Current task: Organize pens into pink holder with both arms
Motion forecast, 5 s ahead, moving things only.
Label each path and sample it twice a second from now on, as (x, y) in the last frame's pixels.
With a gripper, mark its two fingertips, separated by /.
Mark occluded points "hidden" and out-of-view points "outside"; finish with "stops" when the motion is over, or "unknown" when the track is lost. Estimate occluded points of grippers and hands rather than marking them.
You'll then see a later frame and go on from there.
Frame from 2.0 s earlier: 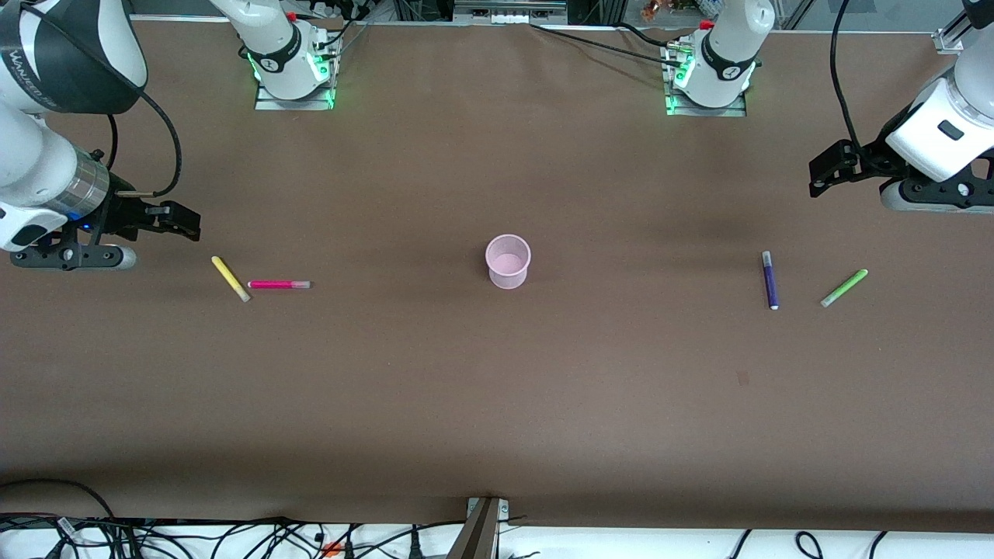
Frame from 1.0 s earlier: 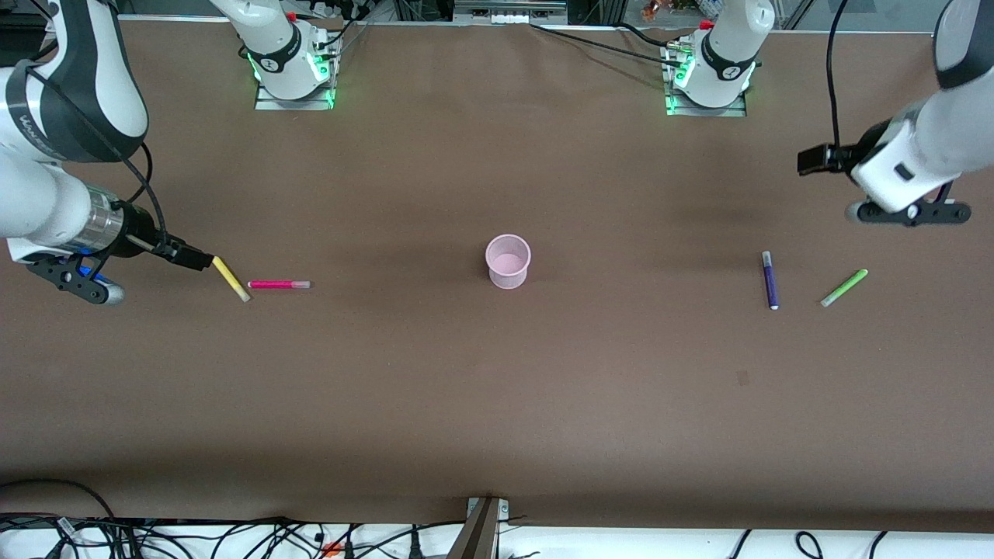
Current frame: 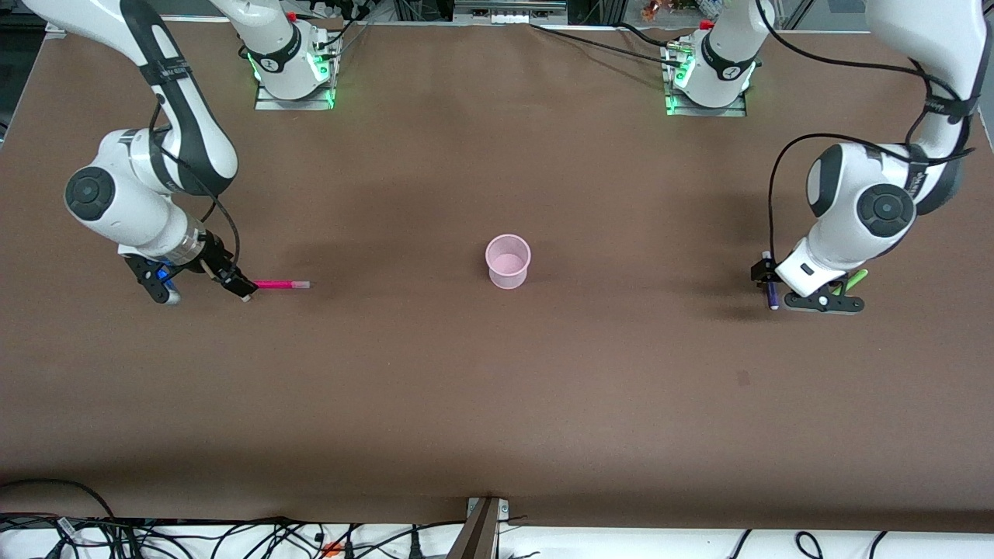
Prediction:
pink pen: (280, 284) (280, 284) (280, 284) (280, 284) (278, 282) (271, 273) (261, 258) (260, 252) (263, 251) (271, 250) (310, 253)
purple pen: (769, 279) (769, 279) (769, 279) (764, 278) (720, 264) (645, 252) (566, 243) (521, 254) (508, 260) stops
robot's left gripper: (759, 282)/(805, 285) (752, 299)/(791, 301) (758, 301)/(776, 302) (762, 301)/(770, 302) (714, 289)/(722, 292) (622, 266)/(629, 270) (546, 255)/(550, 262) (495, 254)/(495, 263) (490, 263)/(491, 273) (501, 251)/(505, 293) (583, 253)/(588, 298)
robot's right gripper: (229, 259)/(252, 289) (239, 265)/(258, 293) (251, 271)/(268, 299) (257, 273)/(272, 298) (263, 288)/(266, 294) (262, 283)/(265, 289) (247, 267)/(251, 274) (239, 263)/(244, 270) (242, 262)/(247, 269) (243, 261)/(248, 269) (293, 258)/(298, 266)

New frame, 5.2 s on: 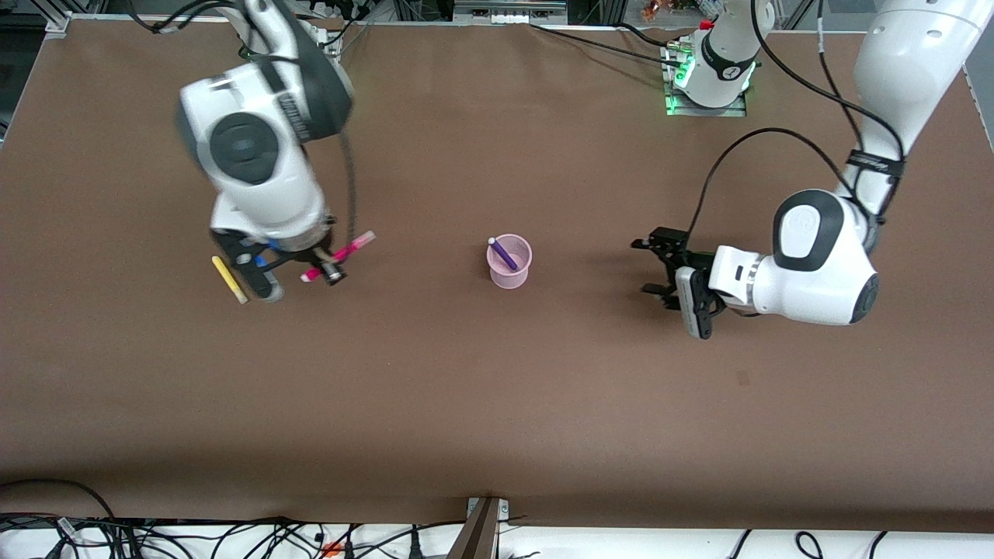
pink pen: (337, 256) (432, 250) (471, 266) (488, 267) (494, 266) stops
robot's left gripper: (633, 245)/(642, 285) (700, 247)/(733, 273) (763, 243)/(818, 256) (814, 211)/(881, 216) (845, 211)/(912, 209) (841, 202)/(907, 200) (836, 199)/(902, 199) (834, 198)/(900, 198) (831, 196)/(897, 196) (822, 194)/(888, 196) (822, 194)/(888, 195)
robot's right gripper: (321, 263)/(327, 271) (415, 257)/(420, 264) (455, 271)/(461, 278) (470, 270)/(476, 276) (476, 271)/(482, 276) (485, 265)/(491, 270) (476, 262)/(497, 280) (431, 243)/(466, 278) (273, 221)/(324, 250) (157, 232)/(213, 241) (145, 246)/(194, 251)

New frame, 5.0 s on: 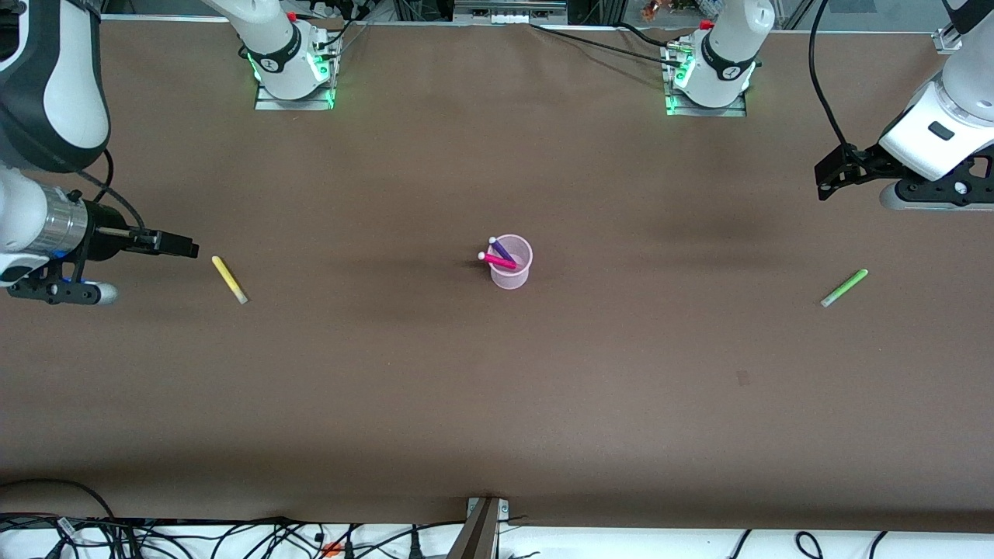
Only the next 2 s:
robot's right gripper: (146, 246)/(194, 251) (114, 236)/(167, 242) (107, 241)/(161, 246) (96, 241)/(152, 248) (93, 241)/(149, 248)

